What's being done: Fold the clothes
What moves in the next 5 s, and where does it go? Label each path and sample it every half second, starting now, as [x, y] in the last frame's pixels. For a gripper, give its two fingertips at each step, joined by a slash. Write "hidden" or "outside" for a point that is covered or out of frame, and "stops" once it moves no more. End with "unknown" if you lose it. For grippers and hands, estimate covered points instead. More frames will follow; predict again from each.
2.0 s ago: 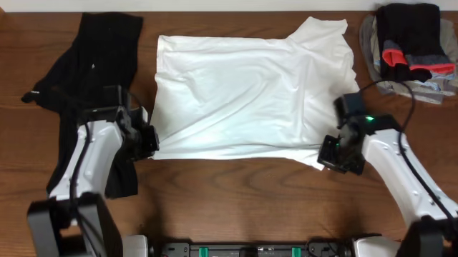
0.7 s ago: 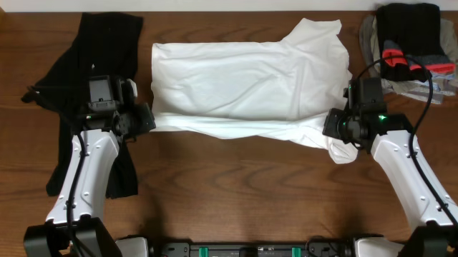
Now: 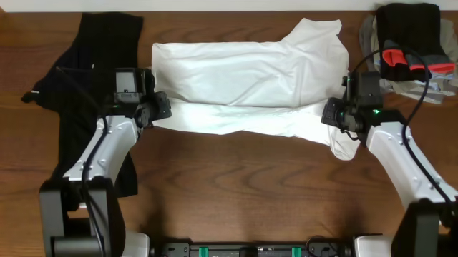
robot's left gripper: [162, 102]/[163, 102] [163, 97]/[163, 96] [162, 91]/[163, 91] [145, 95]/[174, 89] [115, 62]/[151, 55] [126, 37]/[158, 35] [143, 46]/[173, 46] [149, 50]/[175, 50] [164, 52]/[172, 52] [162, 66]/[163, 66] [157, 67]/[158, 67]
robot's right gripper: [332, 111]/[332, 111] [329, 109]/[329, 109] [336, 105]/[336, 105] [325, 102]/[347, 109] [341, 47]/[372, 51] [322, 49]/[349, 50] [317, 53]/[340, 53] [319, 54]/[339, 54] [322, 52]/[336, 51] [324, 23]/[332, 22] [311, 29]/[328, 30]

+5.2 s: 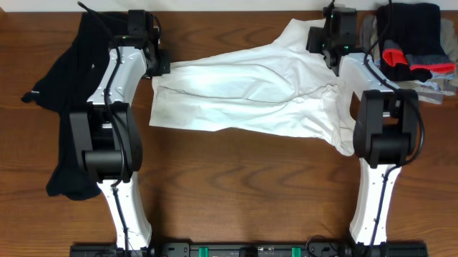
white T-shirt: [266, 88] [266, 89] [267, 90] [268, 91] [268, 91] [268, 91] [268, 91] [267, 91] [263, 88] [257, 84] [253, 85]
robot's left gripper: [157, 67]/[158, 67] [158, 67]/[159, 67] [158, 75]/[159, 75] [158, 76]/[159, 76] [158, 77]/[159, 76] [158, 77]/[159, 77] [158, 77]/[159, 77] [158, 76]/[159, 76] [155, 56]/[156, 56] [146, 35]/[147, 35] [147, 61]/[147, 61]
robot's right gripper: [310, 34]/[328, 36] [316, 43]/[328, 45] [321, 62]/[326, 63] [325, 57]/[336, 59] [328, 32]/[343, 34] [327, 38]/[342, 40] [324, 40]/[339, 42] [329, 42]/[329, 42] [339, 14]/[339, 14] [342, 10]/[342, 10] [340, 38]/[340, 38]

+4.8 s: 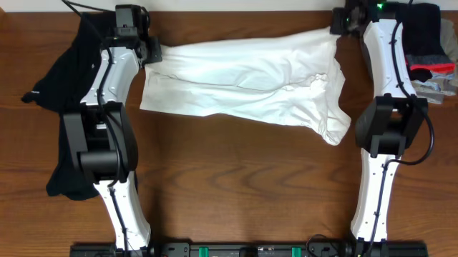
white T-shirt: [254, 81] [252, 91] [249, 101] [254, 103] [257, 104] [257, 104] [257, 104] [257, 104] [257, 104] [258, 104] [264, 104]
robot's left gripper: [148, 52]/[149, 52] [146, 71]/[146, 71] [134, 83]/[135, 83] [139, 108]/[140, 108] [125, 109]/[152, 106] [120, 107]/[150, 103] [114, 87]/[146, 82] [117, 94]/[147, 90] [134, 107]/[160, 107] [158, 113]/[166, 113] [153, 116]/[154, 116]
robot's right gripper: [338, 27]/[338, 27] [343, 61]/[343, 61] [343, 86]/[343, 86] [341, 100]/[341, 100] [341, 104]/[341, 104] [326, 119]/[343, 121] [332, 89]/[353, 90] [332, 82]/[354, 84] [331, 82]/[353, 83] stops

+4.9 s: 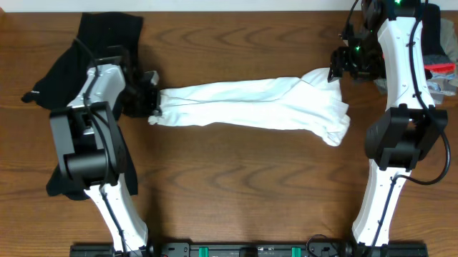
white T-shirt: [263, 104] [267, 104] [272, 104] [278, 104] stops
robot's left gripper: [158, 113]/[159, 113] [154, 103]/[156, 103] [201, 94]/[202, 95] [235, 95]/[236, 96] [229, 98]/[254, 108] [245, 99]/[270, 112] [260, 100]/[266, 103] [266, 87]/[274, 90] [230, 100]/[258, 107] [222, 99]/[242, 102] [230, 119]/[233, 120]

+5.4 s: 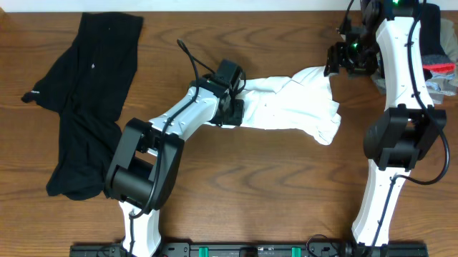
white T-shirt: [278, 104] [278, 104] [278, 104] [280, 105] [297, 103] [300, 98] [266, 99] [237, 104] [230, 109] stops
robot's left gripper: [229, 117]/[242, 118] [208, 86]/[237, 88] [169, 83]/[198, 80] [161, 84]/[191, 82] [143, 87]/[173, 83] [140, 87]/[170, 83] [140, 87]/[170, 83] [140, 89]/[170, 84] [142, 87]/[171, 83] [131, 87]/[161, 81] [130, 87]/[159, 81]
robot's right gripper: [325, 74]/[346, 76] [321, 86]/[342, 88] [315, 101]/[334, 102] [318, 107]/[318, 107] [355, 100]/[355, 100] [328, 77]/[328, 77] [258, 76]/[258, 76] [219, 104]/[219, 104] [187, 131]/[206, 119] [221, 114]/[235, 105] [233, 126]/[244, 117]

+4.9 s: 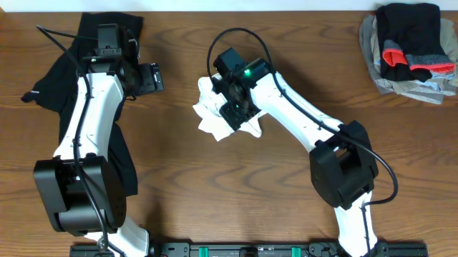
robot's left gripper: [130, 87]/[159, 81] [130, 87]/[159, 81] [130, 87]/[159, 81] [137, 78]/[170, 76] [185, 79]/[208, 88] [198, 80]/[204, 83] [201, 85]/[208, 89] [202, 87]/[202, 87] [199, 86]/[200, 87] [196, 88]/[197, 89] [191, 88]/[191, 89]
robot's right gripper: [231, 125]/[246, 114] [227, 128]/[227, 128] [200, 155]/[215, 139] [230, 87]/[249, 77] [261, 78]/[282, 72] [260, 78]/[282, 72] [257, 70]/[278, 63] [234, 71]/[254, 63] [214, 85]/[226, 78] [223, 82]/[223, 82] [206, 91]/[206, 91]

